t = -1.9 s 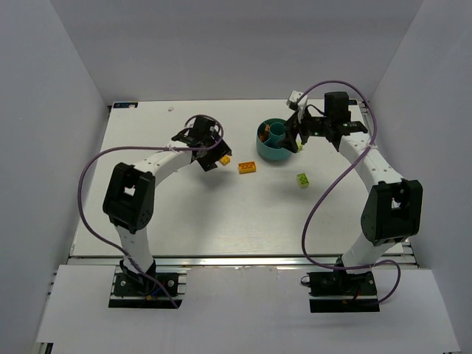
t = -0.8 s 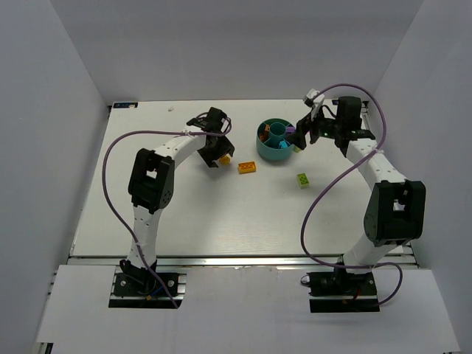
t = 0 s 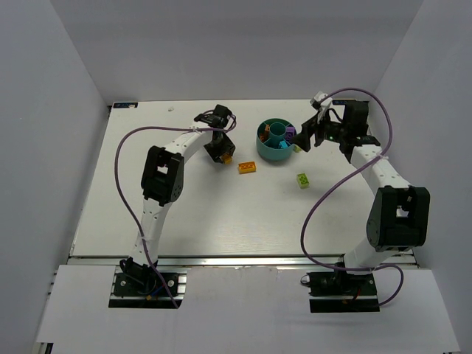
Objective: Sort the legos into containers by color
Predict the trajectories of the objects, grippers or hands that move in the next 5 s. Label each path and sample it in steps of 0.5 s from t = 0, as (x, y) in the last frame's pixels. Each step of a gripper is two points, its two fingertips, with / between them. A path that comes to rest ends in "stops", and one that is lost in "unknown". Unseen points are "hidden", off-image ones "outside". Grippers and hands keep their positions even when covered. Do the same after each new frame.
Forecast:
robot's left gripper: (221, 162)/(230, 156) (221, 161)/(228, 158) (254, 138)/(262, 136) (272, 119)/(280, 118) (271, 124)/(279, 123) (272, 120)/(280, 119) (271, 125)/(282, 123) (271, 122)/(280, 122) (243, 149)/(259, 156) (246, 161)/(257, 176) (249, 156)/(257, 170)
robot's right gripper: (289, 139)/(301, 126) (291, 139)/(303, 127) (299, 133)/(305, 128) (301, 132)/(307, 127) (307, 131)/(314, 126) (306, 133)/(314, 127) (306, 133)/(314, 127) (306, 134)/(315, 127) (302, 143)/(314, 131) stops

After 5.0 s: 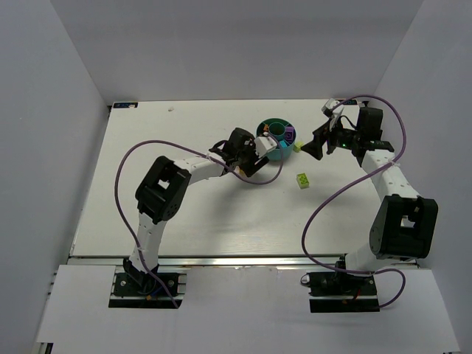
long yellow-orange lego brick: (247, 167) hidden hidden (264, 129) (275, 115) (275, 125) (274, 129) (274, 131) (278, 125) stops
robot's left gripper: (249, 154)/(258, 168) (249, 161)/(253, 168) (246, 155)/(252, 161) (260, 128)/(267, 133) (276, 112)/(282, 118) (271, 127)/(276, 134) (271, 124)/(276, 131) (260, 117)/(273, 130) (226, 134)/(245, 140) (205, 147)/(226, 150) (201, 152)/(221, 153)
robot's right gripper: (301, 147)/(312, 133) (301, 147)/(313, 133) (301, 145)/(313, 132) (302, 140)/(313, 127) (301, 132)/(310, 125) (279, 117)/(287, 120) (268, 126)/(273, 128) (271, 121)/(275, 122) (282, 111)/(287, 111) (281, 117)/(286, 116) (279, 118)/(283, 117)

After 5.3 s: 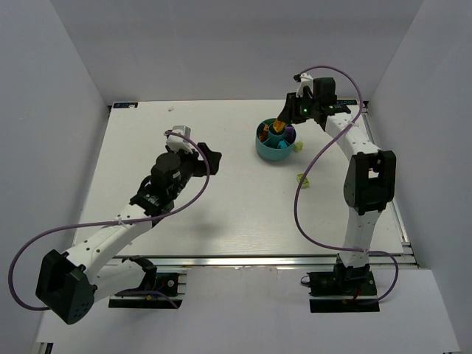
large lime green lego brick: (302, 180) (302, 180) (302, 180) (302, 180) (301, 170) (297, 141) (285, 113) (280, 113) (280, 114) hidden hidden
robot's left gripper: (199, 152)/(220, 153) (197, 154)/(218, 155) (187, 157)/(208, 155) (181, 166)/(202, 162) (180, 168)/(201, 164) (180, 169)/(201, 165) (181, 171)/(201, 166) (184, 171)/(205, 167) stops
robot's right gripper: (278, 118)/(284, 117) (274, 123)/(289, 117) (293, 158)/(301, 151) (296, 182)/(314, 176) (300, 183)/(307, 181) (296, 148)/(302, 144) (280, 118)/(286, 116) (278, 116)/(283, 114) (278, 120)/(284, 118) (277, 120)/(285, 117) (296, 122)/(310, 113)

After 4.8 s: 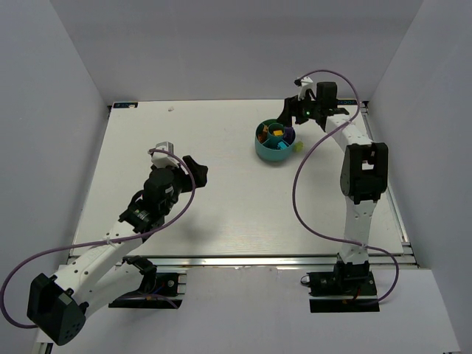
small lime green lego brick: (298, 147) (298, 147) (298, 147) hidden (300, 143) (296, 129) (278, 113) (273, 117) (266, 121) stops
robot's right gripper: (278, 120)/(291, 114) (305, 140)/(317, 130) (295, 152)/(305, 144) (292, 147)/(298, 142) (294, 146)/(299, 142) (298, 114)/(304, 110) (271, 110)/(276, 108) (268, 114)/(273, 112) (264, 117)/(274, 114) (264, 115)/(275, 111) (285, 108)/(301, 99)

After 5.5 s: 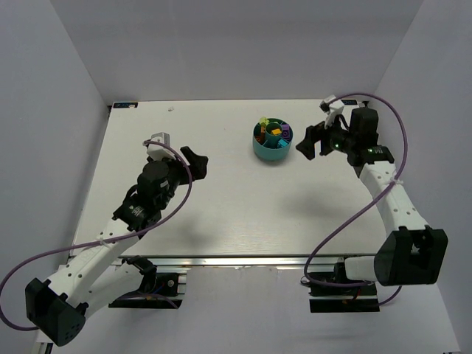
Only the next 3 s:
robot's right gripper: (297, 145)/(314, 135) (307, 148)/(329, 143) (310, 150)/(332, 146) (310, 155)/(332, 151) stops

